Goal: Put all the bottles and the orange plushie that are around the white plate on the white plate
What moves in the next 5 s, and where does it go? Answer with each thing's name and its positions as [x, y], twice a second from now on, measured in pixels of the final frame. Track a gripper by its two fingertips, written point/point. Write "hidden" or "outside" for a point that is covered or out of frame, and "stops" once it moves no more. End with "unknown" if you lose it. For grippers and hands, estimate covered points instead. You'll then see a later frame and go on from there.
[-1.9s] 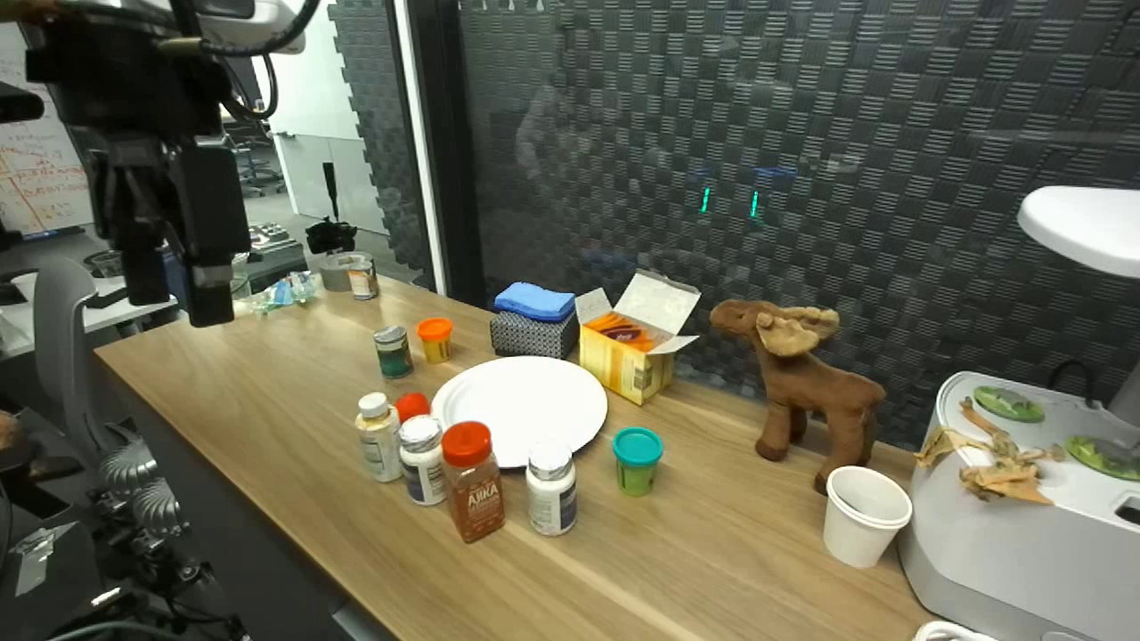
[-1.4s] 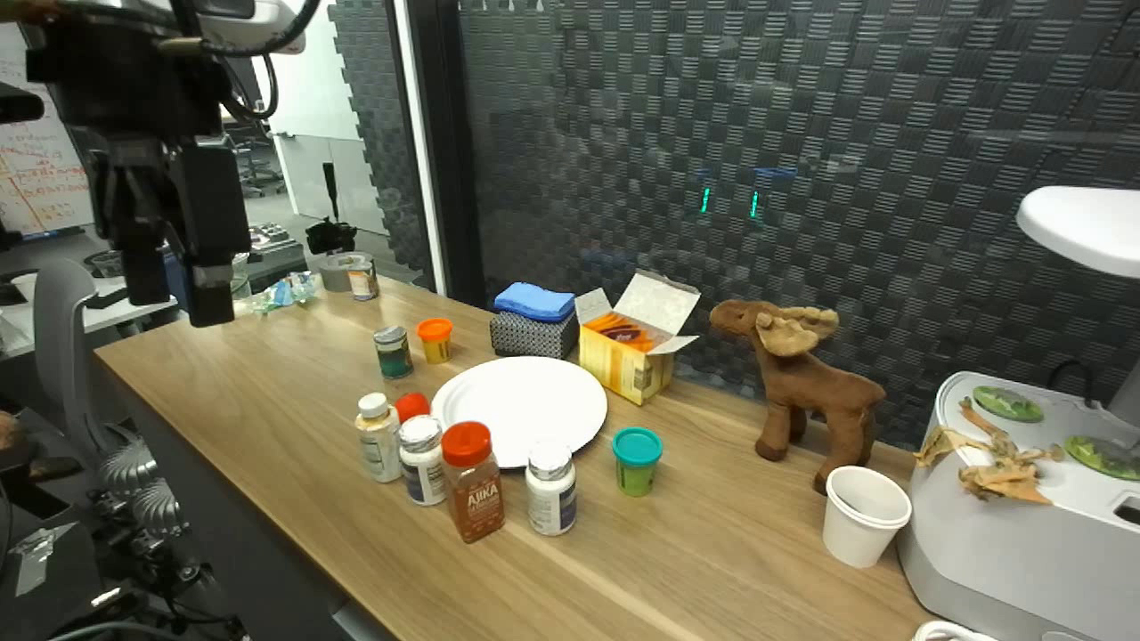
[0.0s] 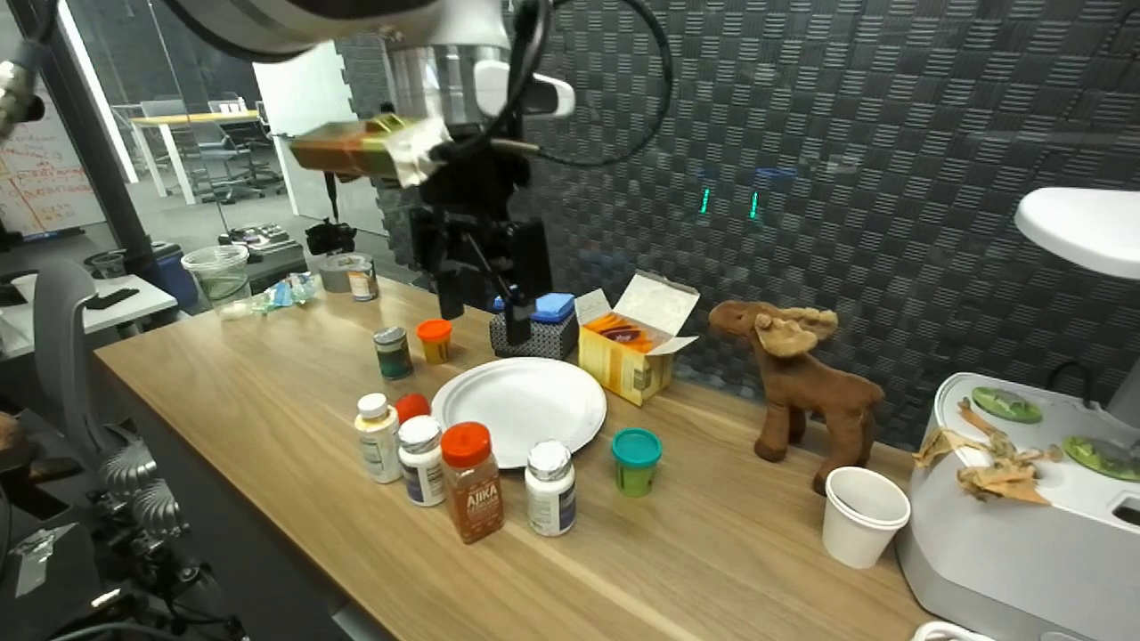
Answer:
green tub with teal lid: [636, 461] [636, 461] [636, 461] [636, 461] [637, 462] [627, 439] [571, 372] [522, 356] [535, 369] [548, 375] [556, 379]
gripper: [518, 341]/[455, 318] [589, 397]/[529, 374] [637, 430]/[578, 404] [664, 463]/[604, 431] [662, 478]/[616, 449] [659, 474]/[627, 453] [591, 371]/[563, 360] [531, 356]/[505, 350] [552, 372]/[526, 365] [575, 374]/[541, 365] [588, 367]/[542, 353]

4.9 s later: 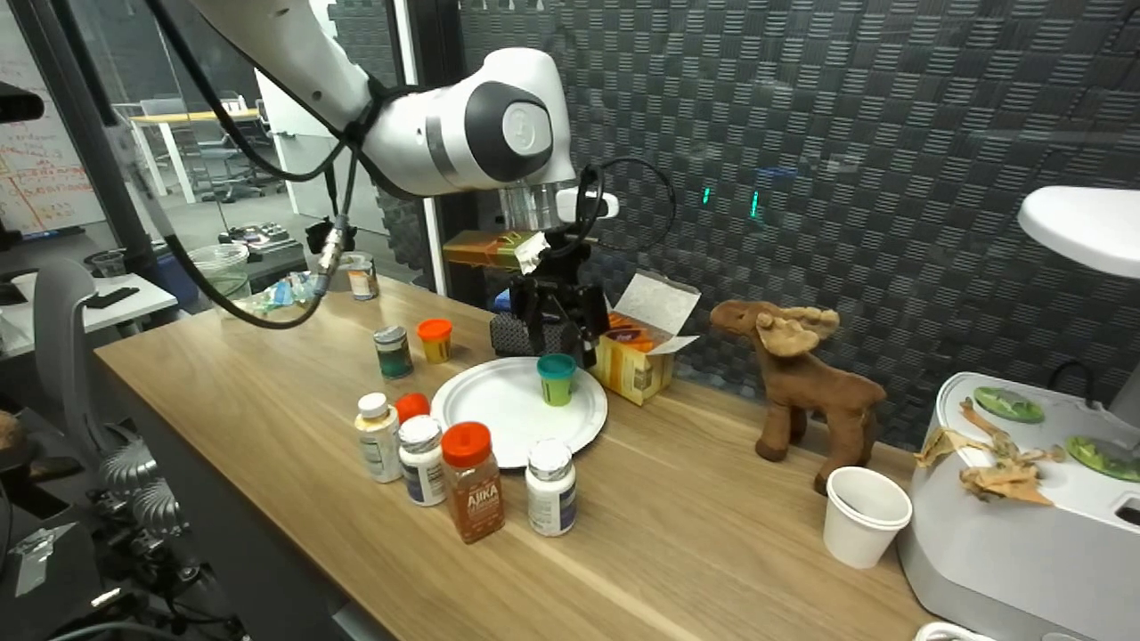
white pill bottle with blue label: [550, 488] [550, 488] [550, 488] [550, 488] [550, 487] [553, 484] [567, 471] [548, 382] [547, 383] [547, 390] [549, 397]
gripper: [588, 367]/[541, 355] [565, 389]/[523, 358] [553, 464]/[523, 406] [556, 493]/[531, 424] [550, 492]/[526, 424] [546, 496]/[533, 460] [569, 484]/[556, 451] [548, 381]/[531, 361] [519, 372]/[497, 356] [536, 392]/[511, 376] [556, 403]/[530, 388]

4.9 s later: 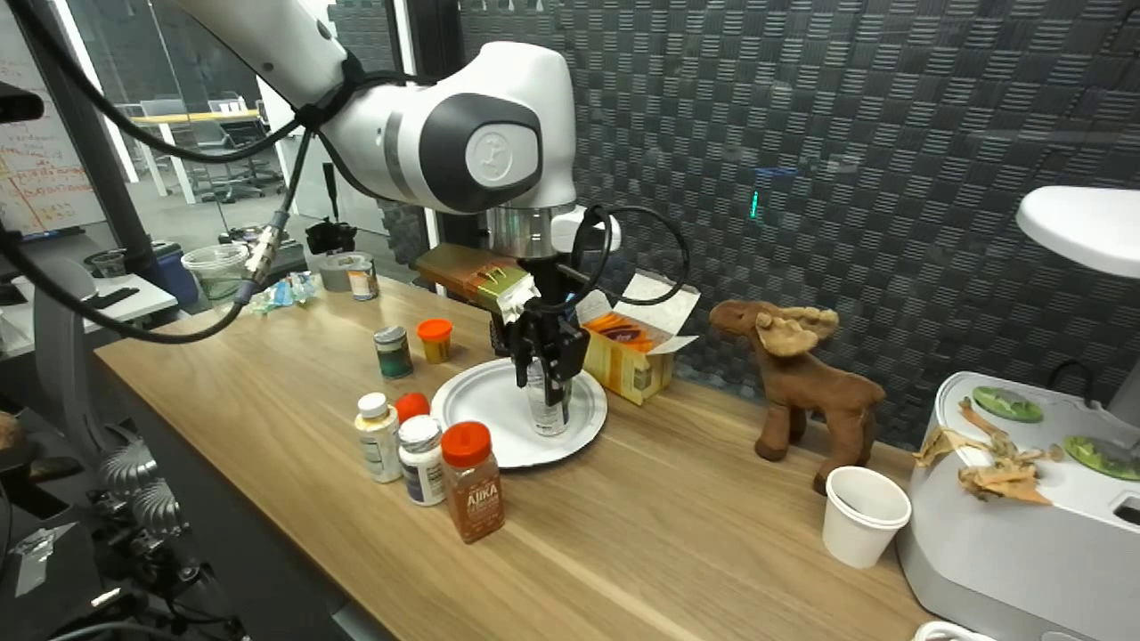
spice bottle with red cap: [472, 483] [472, 483] [472, 483] [472, 483] [472, 483] [472, 483] [472, 483] [473, 484] [494, 475] [511, 408] [509, 386]
gripper: [553, 402]/[527, 387] [569, 403]/[543, 387] [580, 402]/[543, 380] [546, 394]/[507, 351] [441, 429]/[420, 369] [442, 454]/[422, 395] [451, 467]/[429, 410] [467, 478]/[452, 438] [483, 472]/[471, 443] [514, 376]/[498, 357] [505, 375]/[488, 357]

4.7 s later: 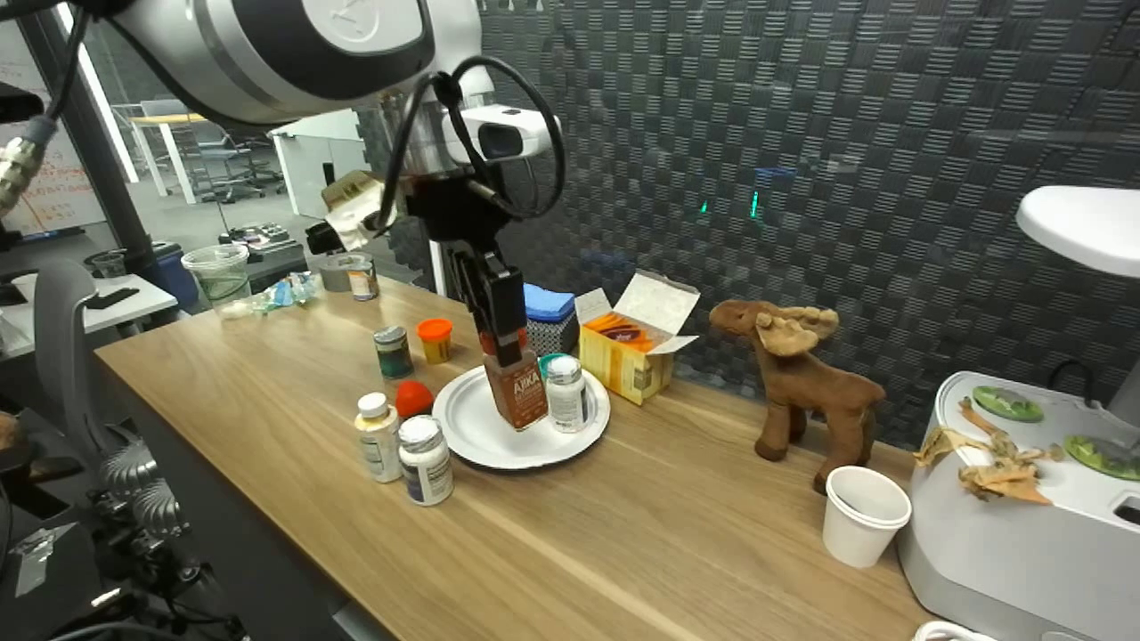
spice bottle with red cap: [513, 376] [506, 396] [524, 408] stops
white pill bottle with blue label: [424, 461] [424, 461] [424, 461] [424, 461] [424, 461] [424, 461] [424, 461] [424, 462] [423, 466] [425, 465] [425, 405]
gripper: [511, 362]/[494, 345] [507, 386]/[489, 367] [528, 397]/[508, 378] [531, 396]/[512, 377] [527, 403]/[494, 366] [432, 425]/[418, 376] [412, 440]/[406, 386] [421, 459]/[421, 402] [417, 479]/[422, 430] [418, 472]/[423, 439] [427, 414]/[431, 385]

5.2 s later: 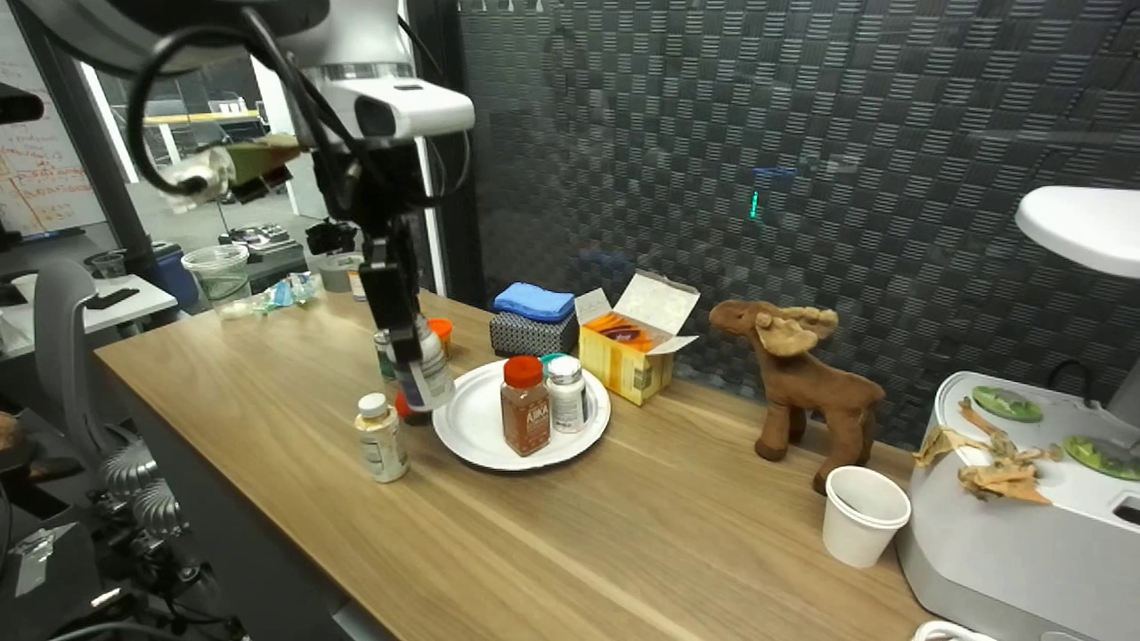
white pill bottle with blue label: [420, 367] [407, 305] [438, 316] [473, 332] [504, 347] [517, 358] stops
gripper: [413, 361]/[415, 337] [403, 290]/[397, 276] [434, 324]/[424, 311] [485, 333]/[472, 319] [509, 346]/[495, 332] [526, 357]/[512, 343] [534, 359]/[519, 344] [539, 354]/[514, 328] [498, 310]/[474, 282] [367, 338]/[352, 304] [315, 386]/[302, 346]

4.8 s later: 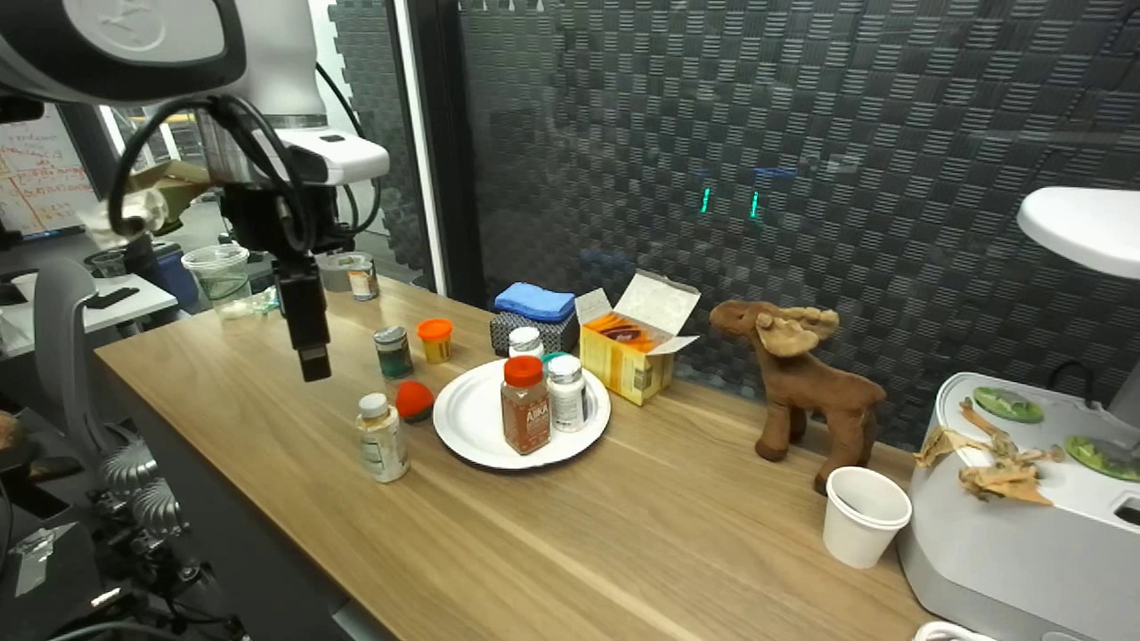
cream bottle with white cap: [379, 438] [379, 438] [379, 438] [379, 438] [384, 438] [393, 417] [407, 376] [432, 354] [470, 376] [498, 382] [512, 380]
gripper: [321, 374]/[310, 335] [323, 397]/[307, 357] [360, 414]/[338, 372] [372, 421]/[349, 380] [370, 427]/[359, 406] [380, 417]/[372, 404] [394, 349]/[385, 339] [422, 331]/[412, 322] [463, 354]/[453, 345] [499, 367]/[488, 358] [511, 365]/[501, 356]

